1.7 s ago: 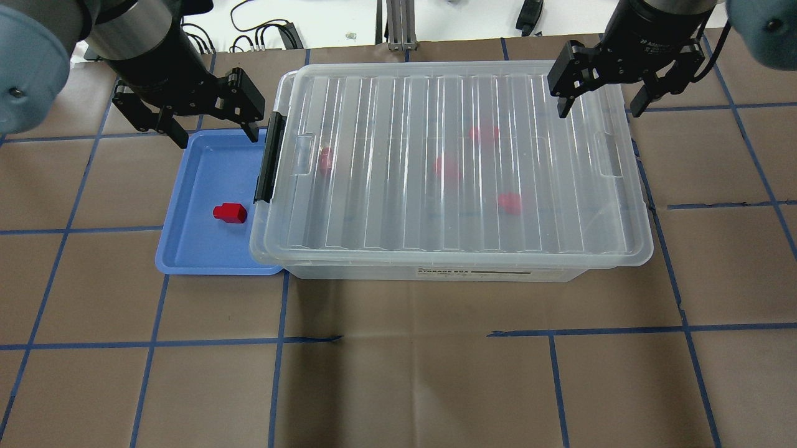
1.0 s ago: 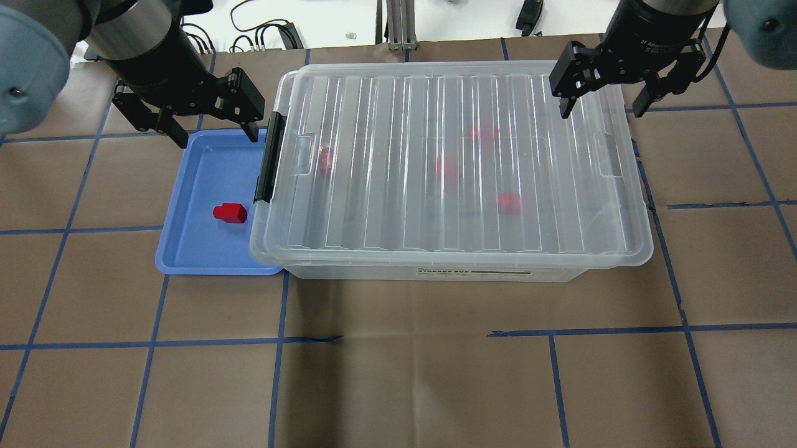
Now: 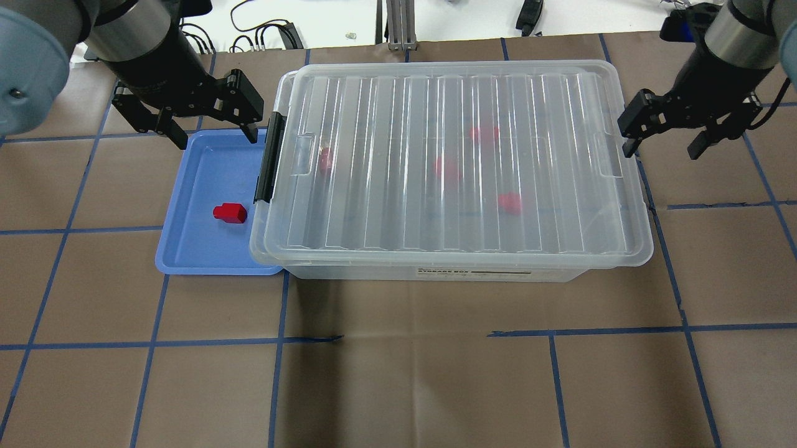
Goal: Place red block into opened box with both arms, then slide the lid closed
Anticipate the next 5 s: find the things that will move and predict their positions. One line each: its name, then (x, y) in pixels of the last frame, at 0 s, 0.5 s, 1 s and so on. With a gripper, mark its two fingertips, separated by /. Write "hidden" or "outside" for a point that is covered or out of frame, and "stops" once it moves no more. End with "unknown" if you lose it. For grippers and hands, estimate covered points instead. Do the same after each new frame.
red block: (230, 213) (230, 213) (230, 213) (230, 213) (230, 213) (230, 213) (230, 213) (230, 213) (230, 213) (229, 204) (227, 178)
clear ribbed plastic lid: (457, 162) (466, 161) (474, 160) (496, 161) (553, 165) (577, 170) stops
robot's left gripper: (189, 144)/(253, 138) (188, 144)/(252, 138) (189, 144)/(252, 139) (180, 138)/(238, 143) (168, 133)/(210, 159) (180, 133)/(186, 175) (180, 155)/(175, 195) (210, 180)/(204, 218) (227, 195)/(222, 228) (228, 200)/(226, 215) (219, 173)/(216, 188)
robot's right gripper: (626, 153)/(687, 154) (629, 176)/(684, 176) (626, 180)/(679, 178) (660, 178)/(711, 170) (723, 188)/(777, 178) (762, 184)/outside (772, 143)/outside (664, 102)/(739, 105) (569, 108)/(640, 118) (561, 113)/(631, 122) (560, 119)/(629, 127)

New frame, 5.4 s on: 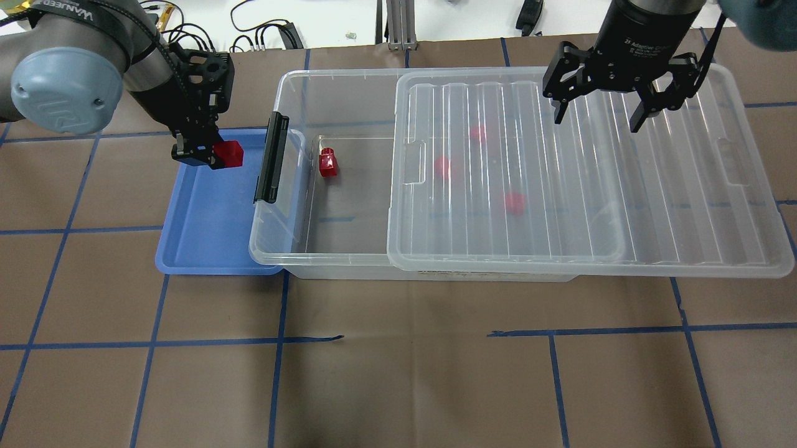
red block: (224, 154) (288, 154) (322, 178) (341, 196) (344, 203) stops
robot's left gripper: (224, 152)/(222, 167) (283, 152)/(282, 168) (324, 176)/(323, 192) (338, 191)/(337, 205) (340, 193)/(339, 210) (332, 171)/(331, 205) (307, 143)/(312, 181) (274, 129)/(310, 160) (217, 135)/(275, 146) (204, 145)/(267, 148) (203, 153)/(267, 155)
robot's right gripper: (560, 120)/(629, 128) (560, 120)/(629, 128) (560, 121)/(629, 128) (560, 121)/(629, 128) (560, 121)/(629, 128) (560, 120)/(630, 128) (561, 120)/(630, 128) (632, 113)/(701, 113) (773, 138)/outside outside (796, 217)/outside

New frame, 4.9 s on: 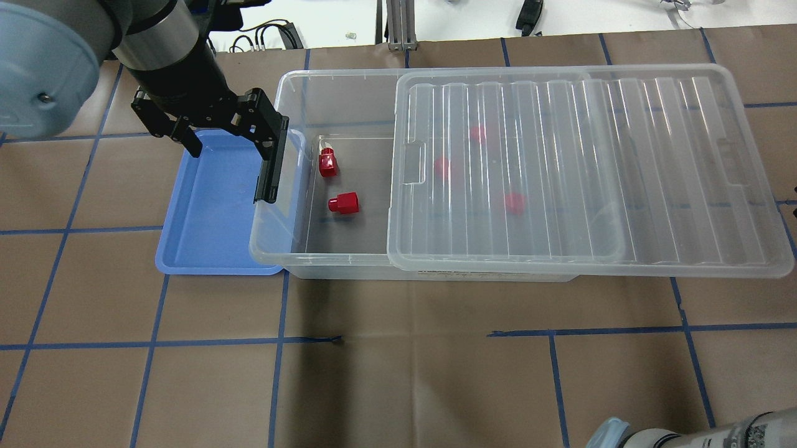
clear ribbed plastic lid: (579, 171) (569, 169) (559, 167) (549, 166) (534, 164) (514, 161) (490, 159) (463, 159) (453, 159) stops
robot's right gripper: outside (773, 220)/outside (760, 223)/outside (739, 214)/(793, 221) (726, 209)/(779, 214) (704, 202)/(759, 207) (678, 196)/(732, 201) (649, 191)/(702, 196) (657, 170)/(714, 174) (647, 118)/(714, 122) (567, 107)/(636, 111)

